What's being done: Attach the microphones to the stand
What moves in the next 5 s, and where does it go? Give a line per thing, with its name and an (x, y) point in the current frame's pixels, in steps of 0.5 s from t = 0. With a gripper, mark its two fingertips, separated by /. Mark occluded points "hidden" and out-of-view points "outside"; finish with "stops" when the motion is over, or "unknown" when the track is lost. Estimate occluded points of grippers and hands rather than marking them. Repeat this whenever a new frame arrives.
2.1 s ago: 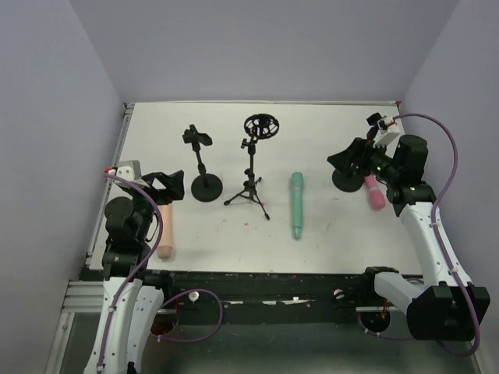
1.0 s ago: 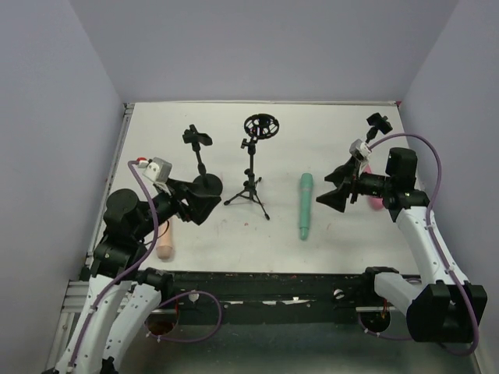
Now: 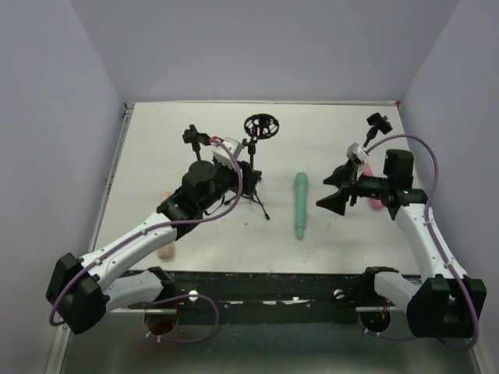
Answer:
green microphone: (300, 204) (298, 204) (298, 204) (300, 204) (302, 204) (303, 205) (306, 205) (309, 206) (314, 206) (318, 204) (321, 202)
black tripod stand with ring mount: (253, 166) (253, 166) (256, 173) (266, 195) stops
robot's left gripper: (244, 163)/(260, 171) (252, 154)/(260, 158) (260, 165)/(261, 166) (270, 188)/(271, 190) (253, 178)/(267, 198) (217, 180)/(239, 196) (212, 188)/(234, 200) (211, 187)/(233, 199) (210, 187)/(232, 200) (209, 190)/(230, 203) (213, 192)/(231, 205)
robot's right gripper: (317, 201)/(324, 181) (317, 202)/(324, 181) (317, 202)/(324, 182) (317, 202)/(323, 182) (305, 205)/(314, 189) (294, 201)/(313, 193) (298, 202)/(316, 197) (301, 201)/(317, 196) (303, 205)/(318, 195) (312, 212)/(325, 200) (317, 212)/(323, 206)

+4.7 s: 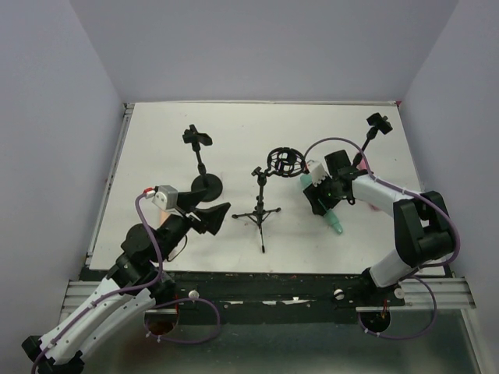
green microphone: (321, 203) (321, 201) (330, 151) (322, 139) (317, 142) (315, 145) (311, 141) (297, 117) (293, 112) (296, 122) (295, 141)
robot's left gripper: (208, 191)/(229, 203) (218, 191)/(235, 206) (241, 163)/(253, 184) (286, 132)/(300, 144) (314, 137)/(327, 146) (317, 131)/(325, 137) (314, 133)/(322, 138) (282, 97)/(292, 108) (298, 104)/(308, 113) (299, 111)/(309, 120) (299, 131)/(308, 140)
robot's right gripper: (314, 212)/(326, 201) (319, 206)/(324, 201) (325, 161)/(332, 154) (319, 149)/(322, 139) (314, 156)/(315, 147) (313, 158)/(313, 149) (313, 164)/(317, 141) (325, 179)/(339, 160) (321, 189)/(335, 171) stops

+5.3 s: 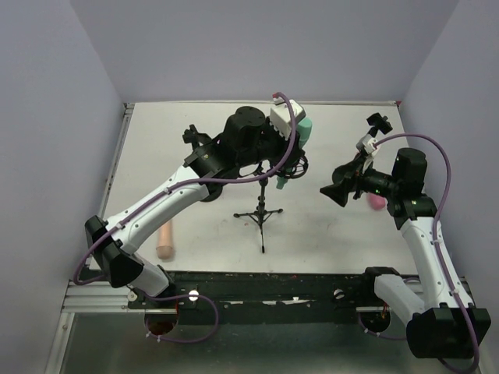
green microphone: (294, 153) (289, 164) (288, 166) (288, 166) (288, 166) (298, 155) (305, 99) (306, 84) (301, 88) stops
black tripod stand with ring mount: (267, 195) (267, 195) (267, 195) (267, 195) (267, 195) (271, 181) (282, 129) (285, 115) (282, 120) stops
black round-base stand with clip: (203, 168) (203, 168) (203, 168) (203, 168) (203, 168) (203, 168) (207, 165) (210, 162) stops
robot's left gripper: (296, 143)/(305, 152) (270, 127)/(293, 151) (238, 184)/(257, 204) (253, 186)/(269, 207) (264, 180)/(274, 193) (276, 178)/(276, 178) (284, 109)/(284, 109) (289, 100)/(289, 100) (285, 107)/(286, 107) (275, 102)/(288, 113) (272, 118)/(284, 132)
robot's right gripper: (321, 188)/(335, 170) (321, 189)/(335, 171) (318, 199)/(329, 180) (317, 200)/(328, 181) (317, 200)/(328, 181) stops

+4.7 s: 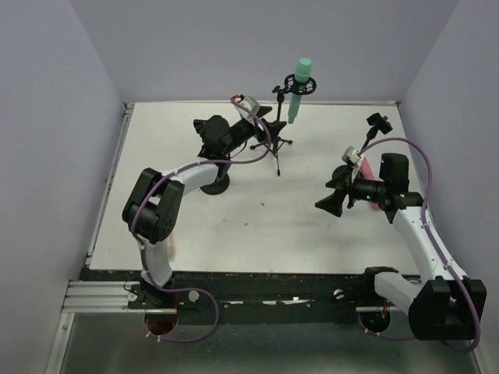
black round-base stand with clip: (211, 160) (211, 160) (211, 160) (211, 160) (211, 160) (212, 159) (213, 159) (214, 158) (215, 156) (217, 157) (235, 168)
robot's left gripper: (272, 108)/(285, 121) (275, 125)/(286, 141) (263, 138)/(276, 158) (214, 179)/(234, 200) (199, 190)/(222, 205) (203, 175)/(225, 183) (203, 155)/(223, 162) (211, 143)/(219, 147) (208, 137)/(222, 143) (218, 141)/(218, 141) (235, 153)/(235, 153)
robot's right gripper: (316, 203)/(326, 185) (316, 204)/(326, 185) (317, 210)/(326, 189) (316, 214)/(323, 194) (317, 218)/(322, 198) (317, 218)/(323, 197) stops

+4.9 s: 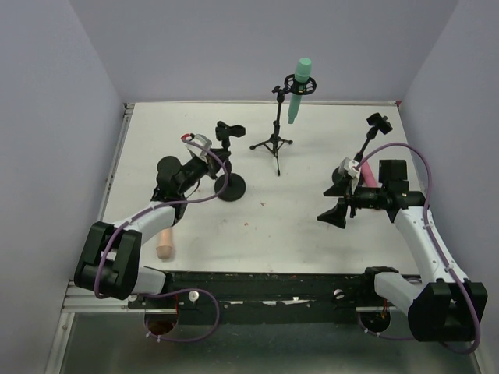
black round-base stand with clip: (229, 165) (258, 181) (268, 186) stops
peach microphone: (165, 227) (165, 227) (165, 227) (165, 227) (165, 227) (165, 227) (166, 227) (171, 226) (188, 222) (220, 222) (249, 225)
robot's left gripper: (230, 150)/(230, 150) (268, 169)/(268, 169) (268, 166)/(271, 169) (235, 159)/(255, 173) (161, 176)/(186, 170) (157, 199)/(178, 193) (160, 205)/(176, 201) (166, 207)/(175, 204) (179, 196)/(187, 193) (210, 195)/(216, 194) (240, 200)/(244, 204)
robot's right gripper: (318, 216)/(324, 194) (318, 216)/(324, 194) (318, 216)/(324, 194) (318, 216)/(324, 194) (318, 216)/(324, 193) (318, 215)/(325, 193) (318, 215)/(325, 193) (318, 215)/(325, 193) (319, 215)/(325, 192) (320, 211)/(322, 185) (306, 229)/(299, 209)

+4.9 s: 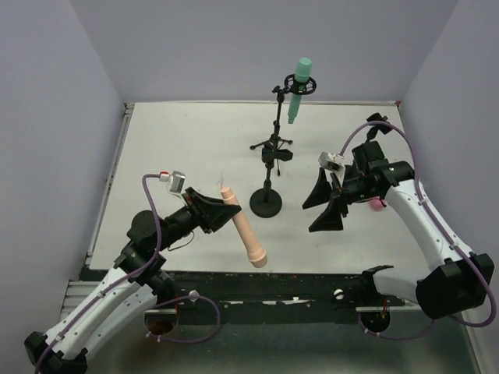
peach microphone: (244, 228) (278, 204) (300, 192) (306, 196) (321, 209) (329, 219) (331, 231) (325, 232) (325, 233) (323, 232) (316, 228)
robot's left gripper: (236, 201)/(240, 205) (278, 172)/(285, 177) (295, 162)/(304, 167) (286, 167)/(301, 178) (226, 187)/(235, 213) (265, 231)/(276, 242) (284, 242)/(293, 240) (304, 249)/(314, 245) (320, 261)/(328, 256) (322, 260)/(326, 258) (307, 258)/(311, 258)
robot's right gripper: (308, 228)/(302, 207) (305, 218)/(293, 198) (305, 217)/(295, 201) (303, 217)/(300, 208) (326, 218)/(325, 205) (345, 209)/(341, 197) (331, 222)/(327, 213) (323, 221)/(319, 212) (323, 222)/(319, 213) (324, 228)/(317, 212) (324, 236)/(321, 218)

